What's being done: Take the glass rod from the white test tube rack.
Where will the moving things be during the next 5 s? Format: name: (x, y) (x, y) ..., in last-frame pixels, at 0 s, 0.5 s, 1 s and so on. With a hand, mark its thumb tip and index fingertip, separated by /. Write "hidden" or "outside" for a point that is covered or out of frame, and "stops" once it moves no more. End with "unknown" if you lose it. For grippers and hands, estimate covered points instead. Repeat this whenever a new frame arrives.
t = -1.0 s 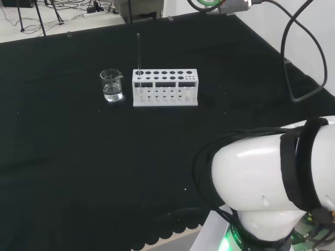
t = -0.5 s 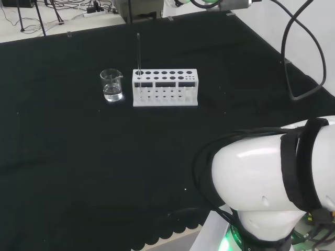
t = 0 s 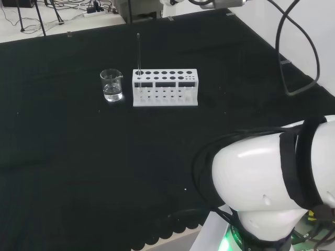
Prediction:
white robot hand: outside outside outside outside (126, 9)/(128, 1) (127, 15)/(129, 3) (127, 25)/(127, 6) (129, 39)/(126, 13) (135, 45)/(133, 22) (137, 47)/(137, 25) (135, 48)/(136, 30)

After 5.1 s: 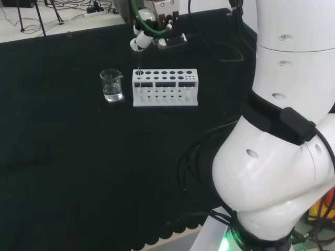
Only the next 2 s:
white robot hand: (135, 48)/(136, 31) (134, 50)/(134, 36) (137, 52)/(135, 41) (135, 50)/(133, 41) (137, 42)/(133, 32)

